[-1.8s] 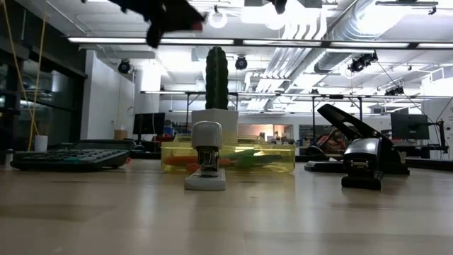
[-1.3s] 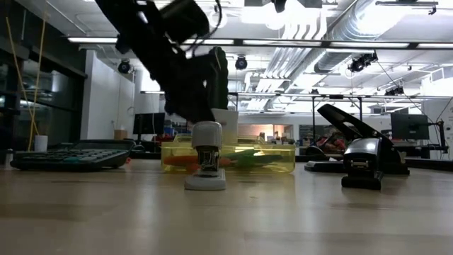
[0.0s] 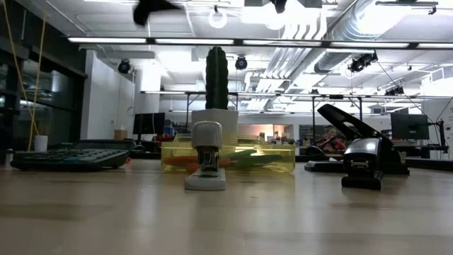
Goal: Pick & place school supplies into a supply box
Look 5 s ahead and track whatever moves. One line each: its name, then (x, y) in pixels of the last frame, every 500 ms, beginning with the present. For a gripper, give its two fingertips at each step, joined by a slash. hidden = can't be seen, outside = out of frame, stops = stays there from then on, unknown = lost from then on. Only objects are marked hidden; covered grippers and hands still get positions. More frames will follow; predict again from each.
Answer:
robot's left gripper: (188, 18)/outside outside outside outside outside outside outside outside outside outside outside
robot's right gripper: outside outside (292, 11)/(293, 36) outside outside outside outside outside (354, 33)/(354, 34) (250, 5)/(250, 5) outside

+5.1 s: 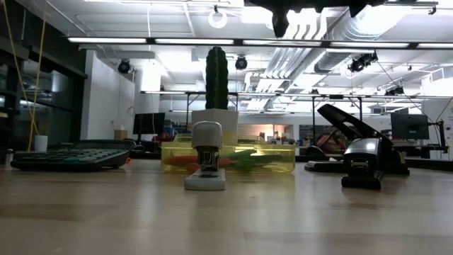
small red sharpener: hidden (255, 126) (275, 147) (276, 166) (269, 166) stops
robot's left gripper: outside outside outside outside outside outside outside (129, 103)/(145, 100) (119, 147)/(139, 146) (114, 165)/(134, 164) (113, 165)/(133, 163)
robot's right gripper: outside (252, 125)/(252, 125) (273, 148)/(273, 148) (271, 146)/(274, 150) (253, 30)/(254, 48) outside outside outside stops

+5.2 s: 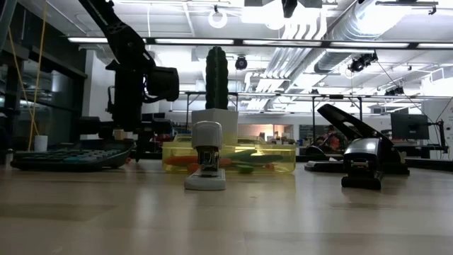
orange-red sharpener: (127, 161) (127, 161) (131, 143) hidden hidden hidden hidden hidden hidden hidden (263, 163)
robot's left gripper: (114, 164)/(133, 163) (121, 165)/(127, 164) (129, 155)/(130, 155) (150, 81)/(151, 80) outside outside outside (219, 25)/(219, 24) (262, 103)/(263, 103) (264, 138)/(265, 138) (261, 133)/(269, 123)

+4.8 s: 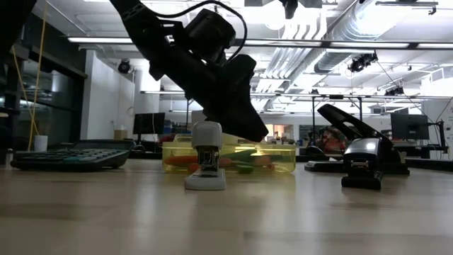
yellow highlighter: hidden hidden hidden hidden hidden hidden hidden hidden (49, 78) (189, 1) (195, 0)
robot's left gripper: (263, 140)/(267, 135) (235, 94)/(242, 82) outside outside (161, 2)/outside outside outside outside (53, 66)/(53, 65) outside outside

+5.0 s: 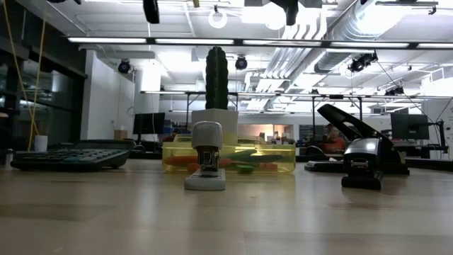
yellow highlighter: (195, 0) (220, 11) (244, 23) (262, 72) (270, 178) (271, 179) (266, 179) (270, 179) (276, 178) (282, 122) (283, 66)
robot's right gripper: outside outside/(234, 1) outside/(233, 9) outside outside/(241, 0) outside (277, 67)/(262, 77) (295, 154)/(266, 154) (292, 186)/(275, 184) (291, 175)/(289, 175) (290, 74)/(290, 74)

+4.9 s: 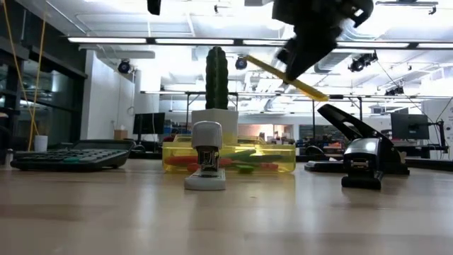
yellow highlighter: (287, 78) (268, 20) hidden (253, 3) (246, 67) (239, 134) (243, 148) (246, 162) stops
robot's right gripper: (289, 82)/(289, 82) (270, 27)/(270, 27) outside outside (229, 76)/(229, 76) (236, 134)/(236, 134) (235, 129)/(236, 134) (253, 38)/(253, 51) outside/(279, 12) (285, 65)/(293, 77) (341, 134)/(357, 136)

